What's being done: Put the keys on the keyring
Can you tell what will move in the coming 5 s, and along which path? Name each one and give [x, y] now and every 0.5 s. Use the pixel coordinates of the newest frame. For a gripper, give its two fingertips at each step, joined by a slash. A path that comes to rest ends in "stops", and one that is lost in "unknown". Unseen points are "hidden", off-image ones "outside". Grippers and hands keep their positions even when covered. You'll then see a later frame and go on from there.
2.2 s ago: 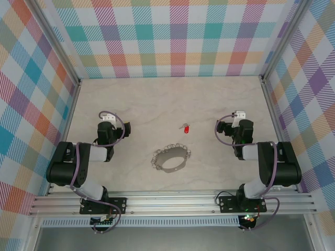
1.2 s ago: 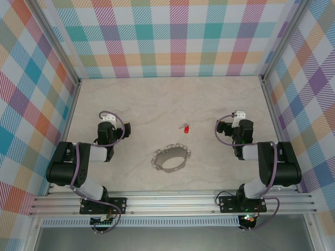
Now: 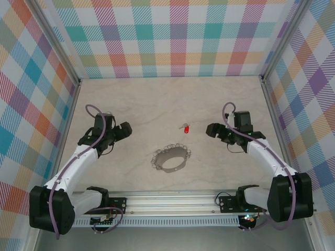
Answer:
robot's left gripper: [112, 134]/[127, 128] [133, 142]/[146, 140] [155, 145]/[166, 148] [179, 151]/[184, 154] [182, 151]/[187, 154] [181, 153]/[187, 157] [183, 153]/[188, 156] [184, 154]/[188, 156] [185, 154]/[188, 156] [188, 155]/[188, 155] [186, 148]/[186, 148]
robot's right gripper: [208, 130]/[219, 135] [198, 140]/[210, 145] [200, 141]/[212, 146] [201, 138]/[215, 146] [204, 137]/[218, 145] [204, 138]/[217, 146] [205, 138]/[218, 146] [205, 138]/[218, 146] [205, 139]/[218, 148] [204, 139]/[217, 147] [201, 137]/[209, 142]

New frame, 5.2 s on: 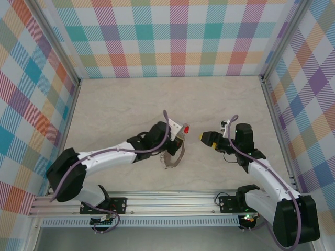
metal key holder with rings: [173, 152] [183, 136] [181, 141] [183, 142] [182, 143] [181, 141] [180, 137] stops
robot's left gripper: [181, 140]/[182, 140] [174, 129]/[174, 129] [176, 130]/[176, 130] [177, 130]/[177, 130] [179, 129]/[179, 129] [179, 129]/[179, 129] [159, 115]/[170, 118] [168, 120]/[173, 124] [173, 123]/[178, 126] [175, 121]/[179, 124] [177, 121]/[180, 123]
robot's right gripper: [199, 136]/[206, 140] [194, 131]/[196, 132] [187, 126]/[188, 126] [182, 129]/[183, 129] [181, 130]/[182, 130] [181, 130]/[181, 130] [184, 127]/[184, 127] [182, 122]/[182, 122] stops

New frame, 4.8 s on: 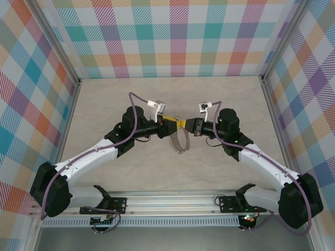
robot's right gripper: [181, 122]/[181, 122] [181, 122]/[181, 122] [181, 123]/[181, 123] [182, 123]/[182, 123] [183, 122]/[183, 122] [184, 122]/[184, 122] [182, 120]/[182, 120] [182, 120]/[182, 120] [182, 120]/[182, 120] [182, 119]/[182, 119] [196, 114]/[198, 112]

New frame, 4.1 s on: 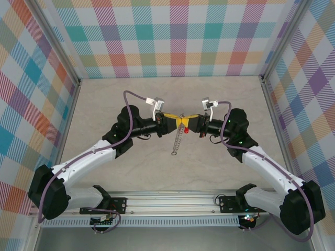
metal key holder with rings: [178, 134] [180, 136] [182, 137] [183, 138] [183, 138] [184, 138] [185, 137] stops
robot's left gripper: [178, 118]/[180, 120] [180, 118]/[180, 118] [180, 120]/[180, 120] [184, 121]/[184, 121] [185, 123]/[185, 123] [185, 123]/[185, 123] [186, 123]/[186, 123] [186, 123]/[186, 123] [186, 123]/[186, 124] [186, 124]/[186, 124] [179, 115]/[183, 119]
robot's right gripper: [182, 120]/[182, 120] [182, 119]/[182, 119] [196, 115]/[198, 113] [192, 121]/[193, 119] [188, 123]/[188, 121] [189, 122]/[189, 121] [188, 123]/[188, 122] [190, 122]/[191, 121] [189, 122]/[189, 121] [187, 123]/[187, 123] [189, 123]/[189, 123]

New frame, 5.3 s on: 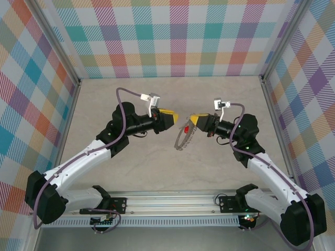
metal key holder with rings: [186, 133] [187, 129] [187, 125] [188, 120] [187, 118] [189, 119] [188, 118] [187, 120] [188, 120] [190, 121] [189, 127]
robot's left gripper: [174, 113]/[178, 116] [183, 117]/[185, 119] [184, 111]/[187, 113] [185, 104]/[188, 107] [185, 103]/[187, 106] [187, 102]/[189, 105] [187, 100]/[189, 103] [185, 99]/[187, 103] [189, 103]/[191, 105] [190, 104]/[190, 104] [187, 110]/[187, 110]
robot's right gripper: [191, 117]/[191, 117] [191, 111]/[191, 111] [195, 108]/[195, 108] [193, 103]/[193, 103] [193, 102]/[193, 102] [193, 102]/[193, 102] [193, 102]/[193, 102] [194, 102]/[194, 102] [194, 102]/[194, 102] [194, 102]/[194, 102] [203, 110]/[206, 106]

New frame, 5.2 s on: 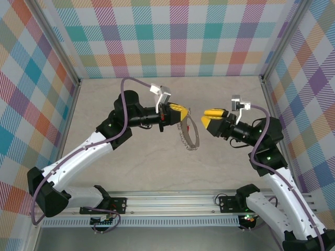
metal key holder with rings: [188, 130] [191, 134] [192, 136] [193, 136] [192, 137] [192, 134] [193, 130] [195, 129] [196, 127] [193, 118] [190, 110]
robot's left gripper: [187, 111]/[187, 111] [188, 117]/[188, 117] [190, 118]/[190, 118] [190, 118]/[190, 118] [191, 118]/[191, 118] [191, 119]/[191, 119] [174, 104]/[182, 110] [166, 105]/[173, 110] [177, 105]/[181, 108] [183, 93]/[186, 95] [186, 89]/[188, 91]
robot's right gripper: [202, 118]/[204, 112] [197, 122]/[197, 119] [195, 121]/[195, 118] [194, 121]/[195, 119] [192, 121]/[192, 120] [193, 121]/[193, 121] [198, 121]/[198, 121] [201, 116]/[201, 116] [201, 105]/[201, 105] [195, 98]/[195, 98] [195, 92]/[195, 92]

